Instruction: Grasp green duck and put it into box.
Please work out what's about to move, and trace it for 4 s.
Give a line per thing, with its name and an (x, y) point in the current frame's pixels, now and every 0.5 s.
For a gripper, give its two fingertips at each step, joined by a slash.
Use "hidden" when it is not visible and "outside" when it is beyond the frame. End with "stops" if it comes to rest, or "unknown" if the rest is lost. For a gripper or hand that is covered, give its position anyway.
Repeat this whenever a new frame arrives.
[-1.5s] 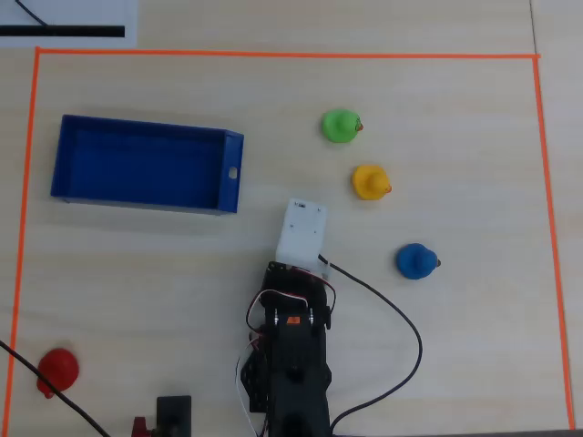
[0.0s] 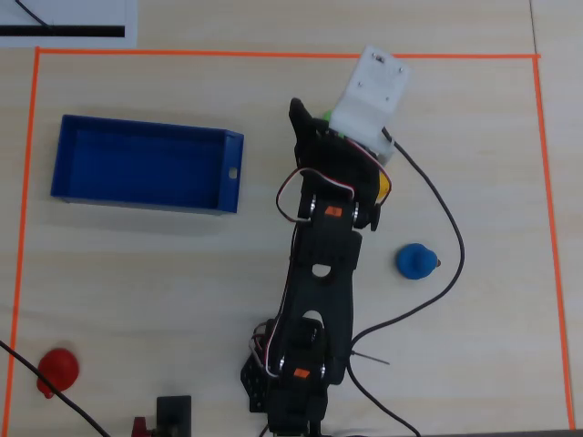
green duck: (342, 126) (342, 126) (342, 126) (342, 126) (341, 127) (314, 131) (206, 132) hidden (191, 170)
gripper: (345, 123)/(303, 100) (402, 90)/(367, 61) (407, 100)/(376, 72) (376, 124)/(348, 99) (352, 139)/(323, 117) (344, 138)/(339, 133) (191, 152)/(185, 148) (164, 179)/(156, 176) (197, 150)/(152, 131)

